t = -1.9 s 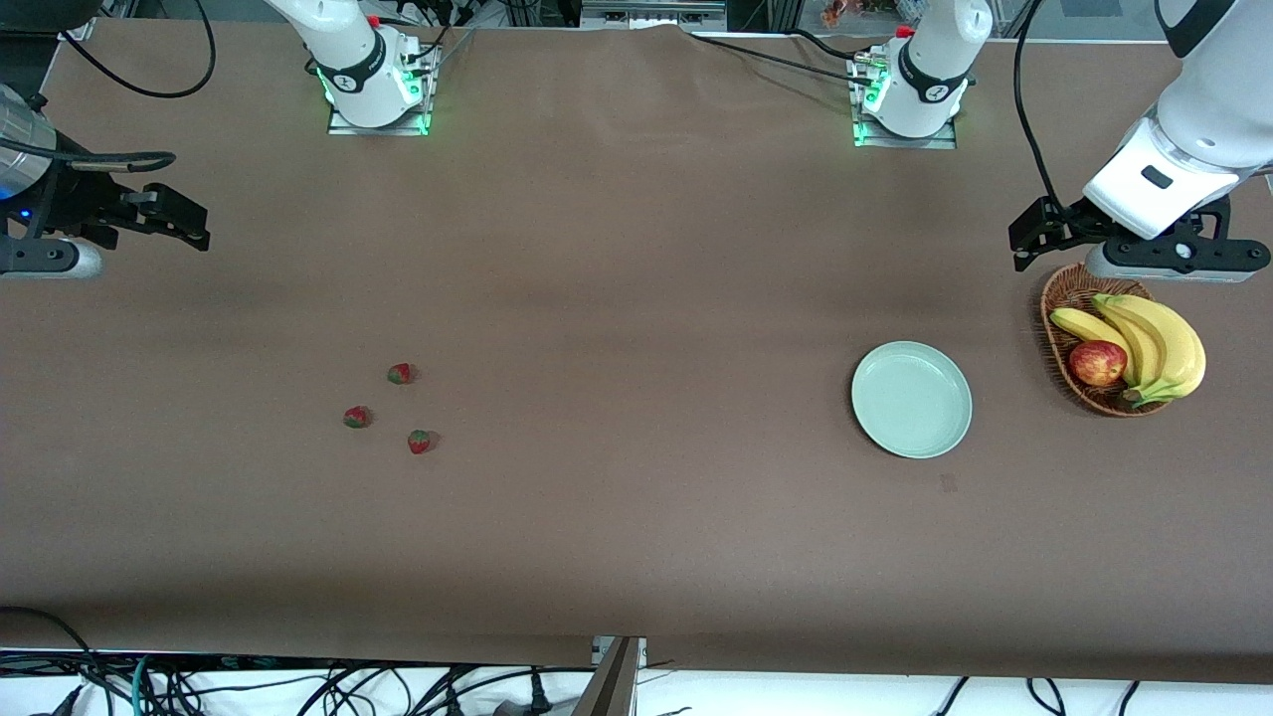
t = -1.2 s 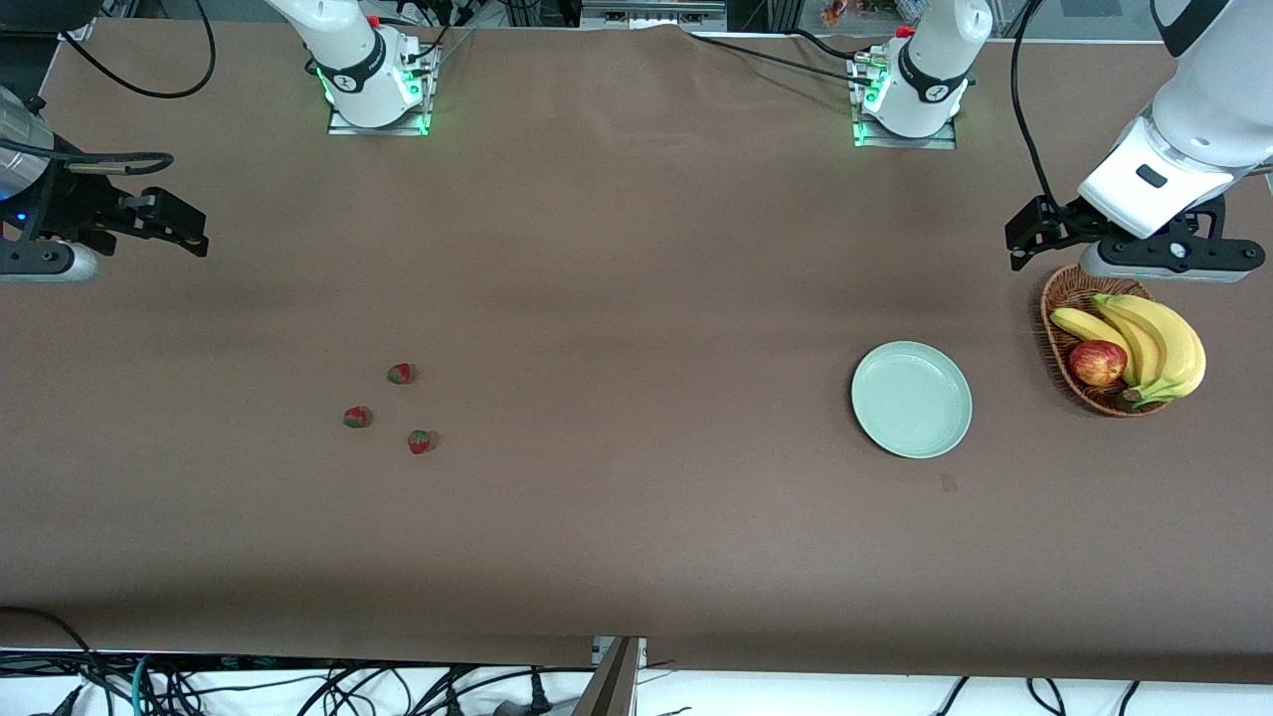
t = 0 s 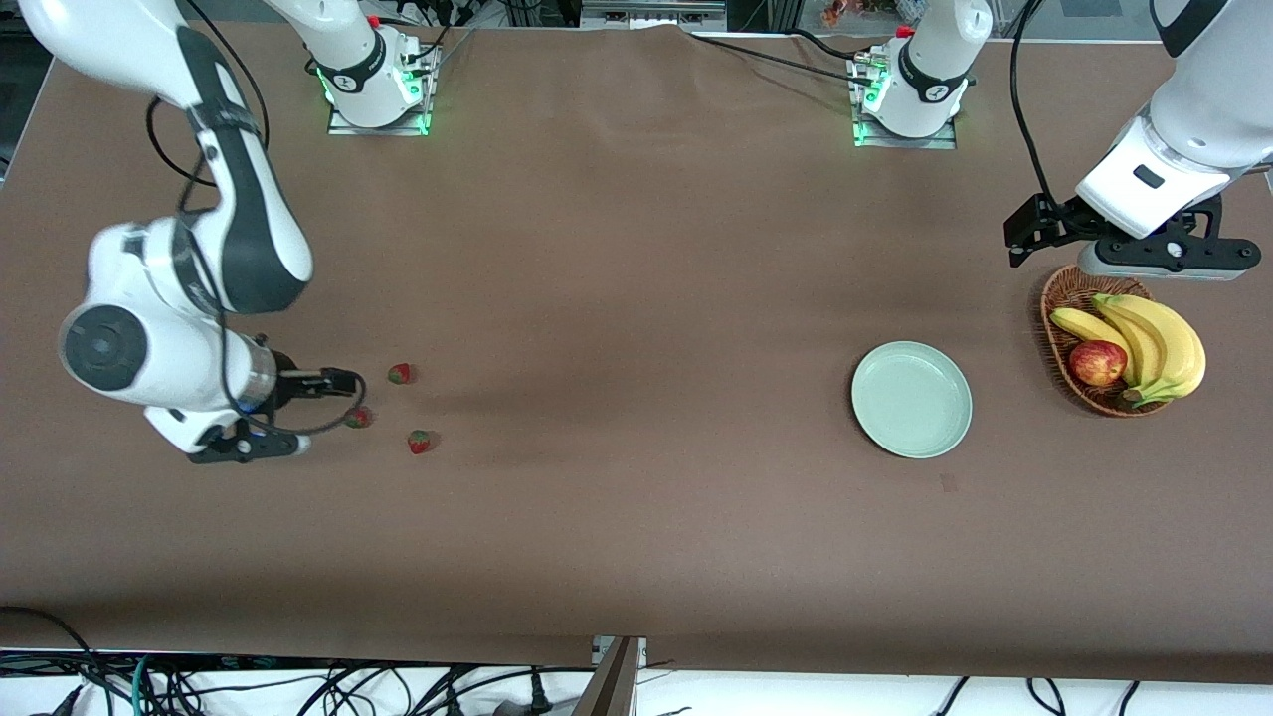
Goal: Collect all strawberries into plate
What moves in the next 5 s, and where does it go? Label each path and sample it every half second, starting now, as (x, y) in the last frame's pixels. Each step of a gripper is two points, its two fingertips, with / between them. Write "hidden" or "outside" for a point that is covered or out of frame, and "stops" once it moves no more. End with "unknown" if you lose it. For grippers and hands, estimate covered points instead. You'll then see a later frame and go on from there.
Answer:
red strawberry: (420, 442) (420, 442) (420, 442) (420, 442) (420, 442) (486, 428) hidden (714, 354) (717, 357) (718, 358) hidden
robot's left gripper: (1014, 259)/(1097, 263) (1014, 258)/(1096, 262) (1016, 258)/(1099, 262) (1015, 257)/(1098, 262) (1004, 254)/(1087, 259) (1002, 253)/(1084, 258) (972, 254)/(1051, 262) (971, 262)/(1049, 269) (968, 261)/(1046, 269) (849, 274)/(912, 290) (714, 315)/(766, 337)
robot's right gripper: (287, 398)/(349, 392) (357, 428)/(411, 427) (376, 441)/(429, 442) (386, 441)/(433, 442) (406, 442)/(425, 442) (460, 435)/(478, 436) (636, 377)/(653, 379) (698, 349)/(719, 350) (643, 382)/(694, 389) (505, 411)/(562, 419) (411, 404)/(468, 405)

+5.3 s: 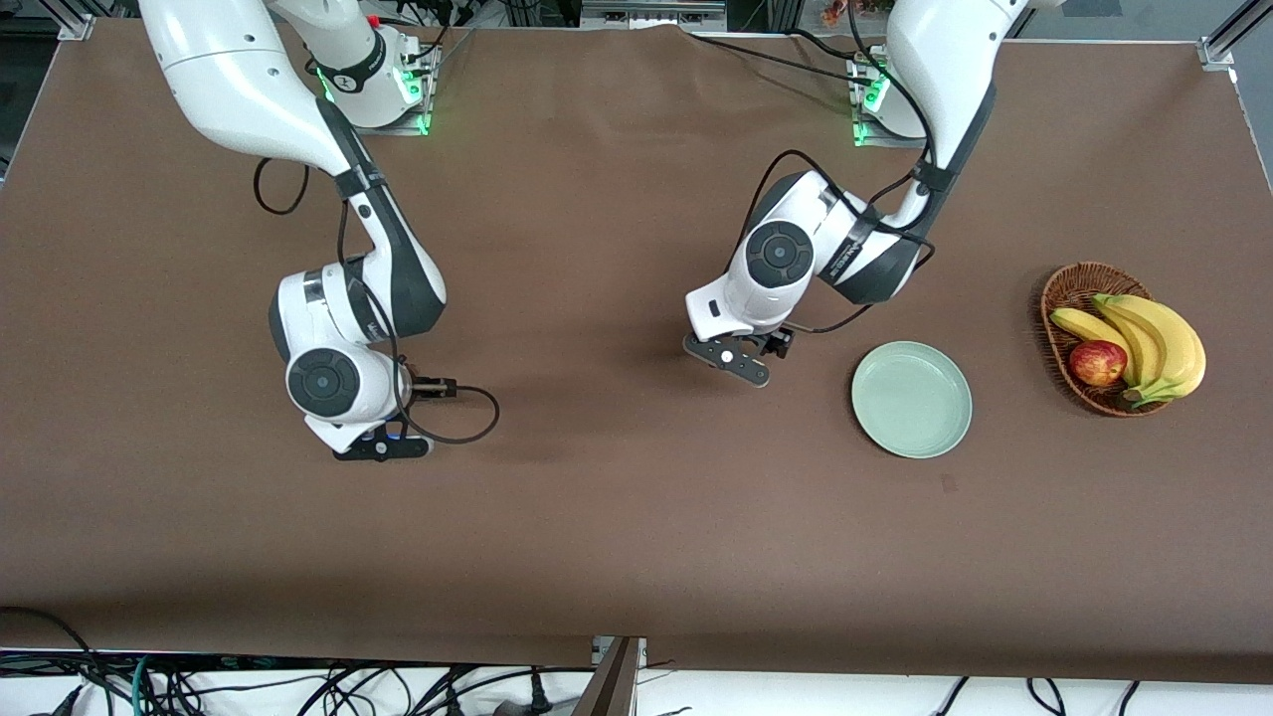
red strawberry: hidden hidden (400, 374) (400, 374) (420, 380) hidden hidden hidden (742, 366) (760, 362) hidden
robot's left gripper: (712, 324)/(761, 348) (700, 344)/(743, 371) (712, 352)/(730, 364) (765, 364)/(780, 377) (897, 376)/(908, 394) (924, 382)/(930, 401) (905, 366)/(922, 416) (889, 343)/(911, 396) (849, 332)/(878, 381) (781, 336)/(810, 384) (738, 328)/(767, 369)
robot's right gripper: (382, 393)/(438, 391) (358, 367)/(411, 364) (368, 362)/(418, 361) (378, 365)/(412, 364) (398, 377)/(406, 376) (455, 393)/(463, 392) (598, 378)/(604, 379) (713, 362)/(720, 363) (691, 376)/(726, 381) (521, 423)/(578, 426) (364, 413)/(420, 411)

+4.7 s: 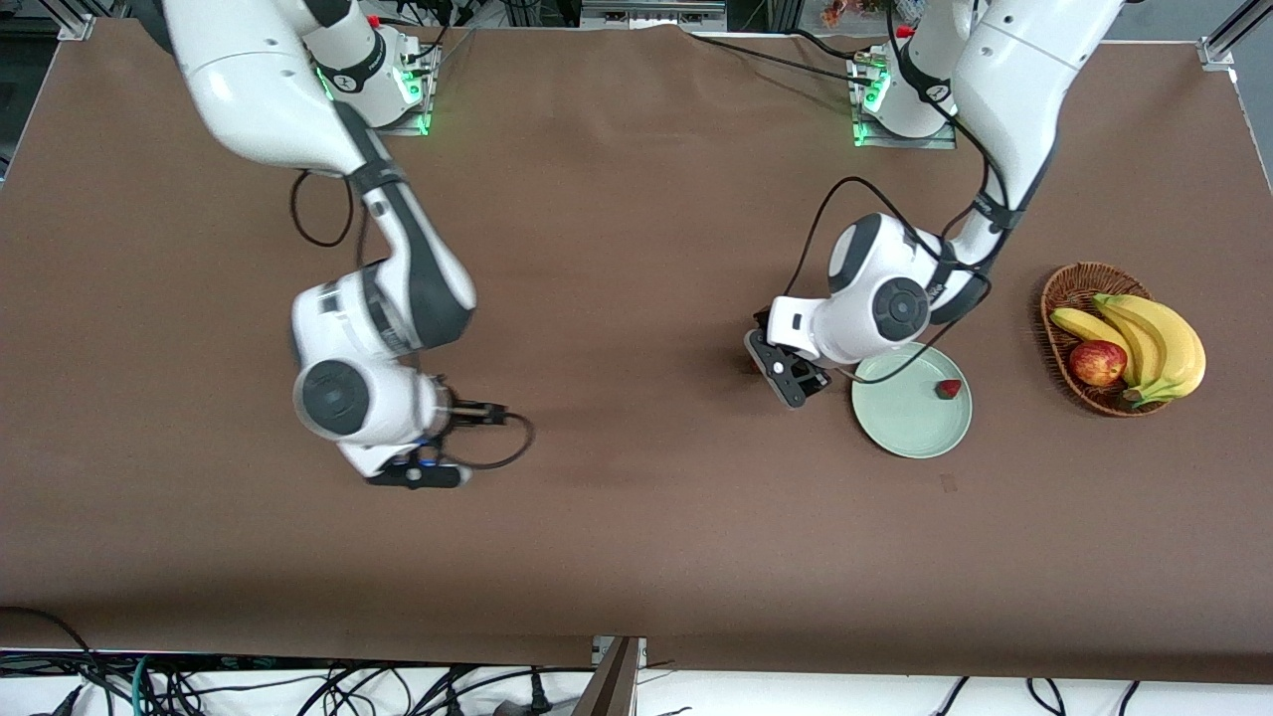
red strawberry: hidden (358, 418) (358, 418) (358, 418) (366, 421) (479, 401) (600, 378) (721, 356) (756, 356) hidden hidden
robot's left gripper: (758, 335)/(787, 380) (739, 332)/(767, 373) (749, 350)/(760, 366) (786, 342)/(797, 359) (873, 359)/(880, 379) (897, 370)/(902, 393) (899, 354)/(911, 408) (855, 335)/(872, 389) (835, 342)/(854, 394) (764, 335)/(788, 381) (749, 313)/(780, 354)
robot's right gripper: (437, 416)/(494, 418) (330, 407)/(385, 402) (326, 413)/(377, 407) (335, 410)/(370, 405) (354, 414)/(368, 412) (488, 407)/(502, 407) (645, 377)/(658, 380) (720, 349)/(733, 352) (641, 388)/(691, 398) (486, 402)/(545, 403) (332, 371)/(397, 369)

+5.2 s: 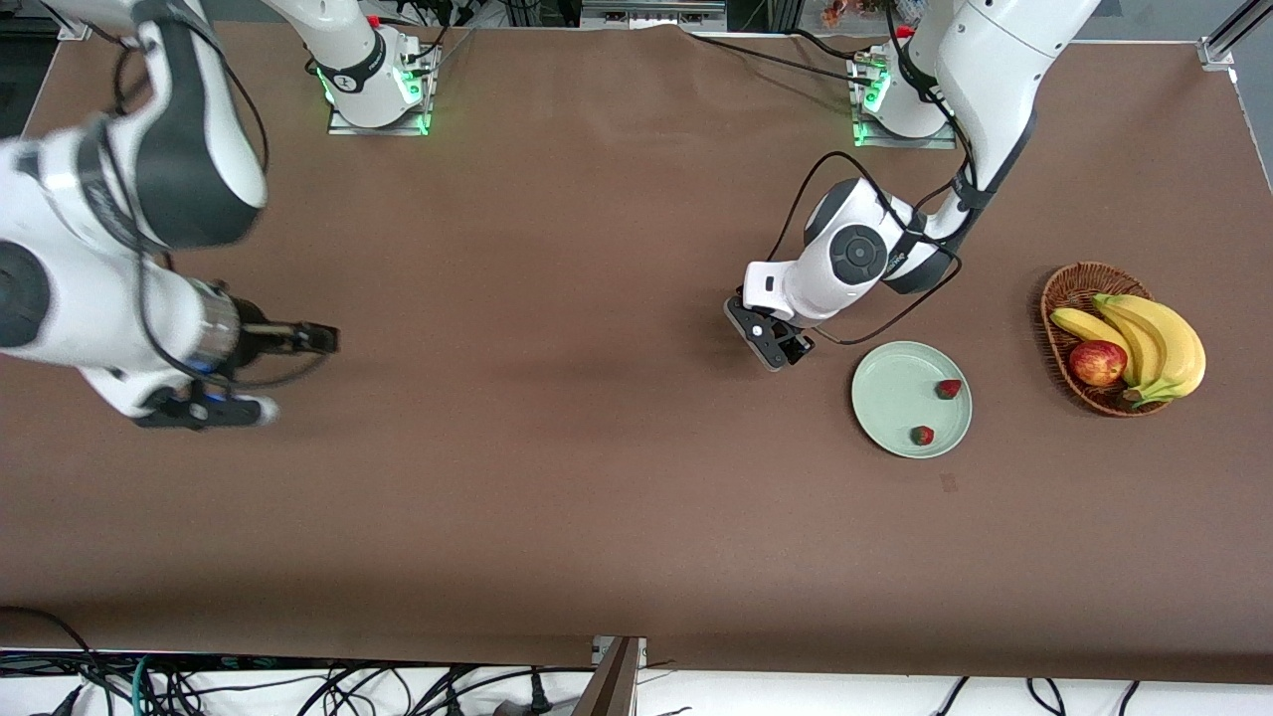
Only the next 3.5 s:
robot's left gripper: (744, 311)/(775, 351) (754, 326)/(771, 350) (777, 345)/(787, 360) (862, 354)/(869, 371) (883, 368)/(888, 390) (864, 344)/(884, 397) (875, 322)/(916, 370) (917, 291)/(985, 319)
robot's right gripper: (260, 346)/(330, 346) (164, 240)/(244, 245) (139, 205)/(223, 208) (117, 197)/(205, 195) (112, 201)/(199, 200) stops

